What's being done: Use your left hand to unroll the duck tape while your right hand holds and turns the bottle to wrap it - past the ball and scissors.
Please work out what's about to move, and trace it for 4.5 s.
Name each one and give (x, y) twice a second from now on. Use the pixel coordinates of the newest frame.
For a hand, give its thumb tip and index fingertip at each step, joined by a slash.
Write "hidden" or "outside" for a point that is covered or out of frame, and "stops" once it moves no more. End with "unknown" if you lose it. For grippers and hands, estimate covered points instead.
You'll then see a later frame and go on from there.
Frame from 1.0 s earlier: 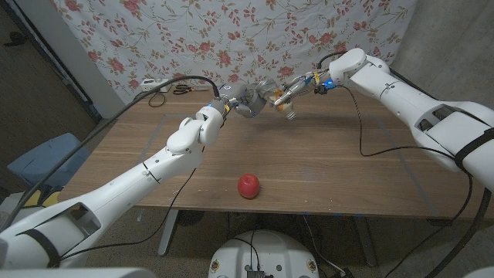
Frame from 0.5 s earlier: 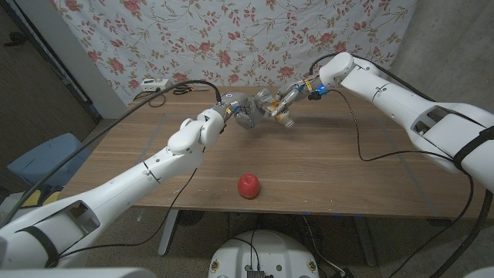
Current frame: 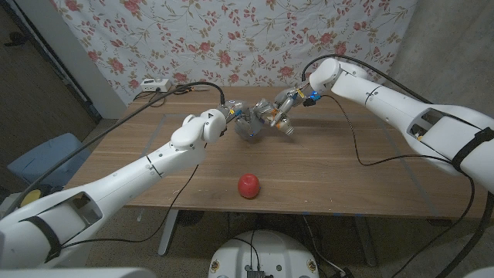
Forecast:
left robot hand: (251, 134)/(251, 134) (251, 129)/(251, 129) (252, 127)/(252, 127) (252, 123)/(252, 122) (253, 118)/(252, 93) (258, 102)/(250, 77) (257, 86)/(243, 63) (248, 77)/(236, 57) (237, 70)/(223, 59) (229, 69)/(218, 59)
right robot hand: (272, 125)/(272, 111) (275, 128)/(274, 113) (277, 127)/(274, 113) (274, 125)/(270, 112) (266, 111)/(267, 100) (268, 99)/(266, 87) (274, 91)/(269, 75) (281, 84)/(278, 66) (292, 81)/(292, 61) (303, 79)/(305, 60)

